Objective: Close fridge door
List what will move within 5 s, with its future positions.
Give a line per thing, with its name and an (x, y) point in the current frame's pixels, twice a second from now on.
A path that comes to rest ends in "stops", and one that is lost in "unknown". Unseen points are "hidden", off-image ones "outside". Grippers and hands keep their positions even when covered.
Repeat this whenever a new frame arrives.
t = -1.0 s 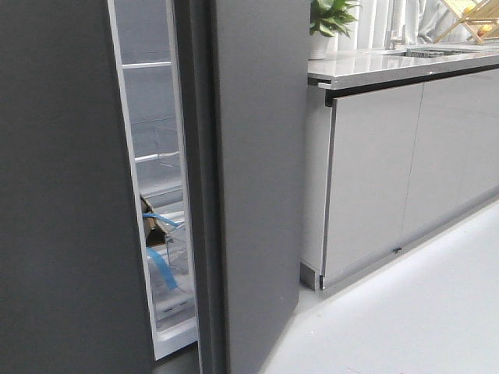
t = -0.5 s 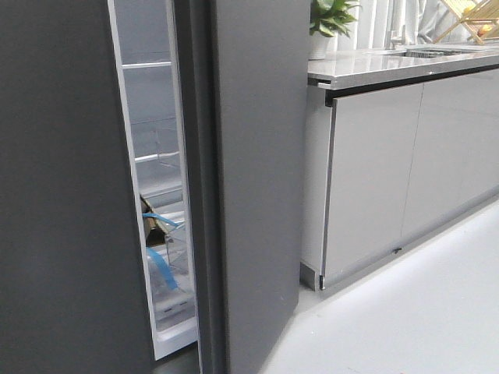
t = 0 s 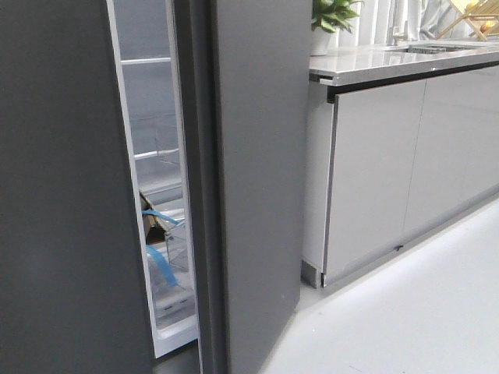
dark grey fridge door: (246, 175) (249, 177) (247, 178) (273, 179) (283, 180) (293, 181) (304, 181) (314, 181) (319, 181) stops

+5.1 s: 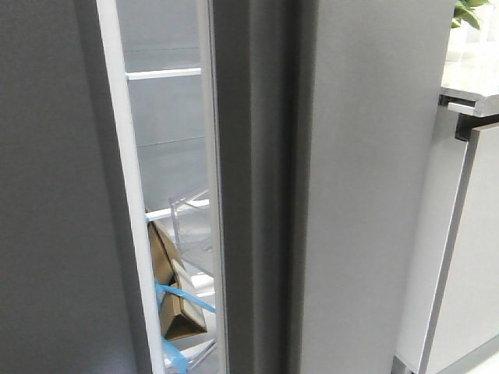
dark grey fridge door: (320, 181) (320, 181) (320, 181) (305, 181) (274, 181) (253, 181) (244, 181) stops

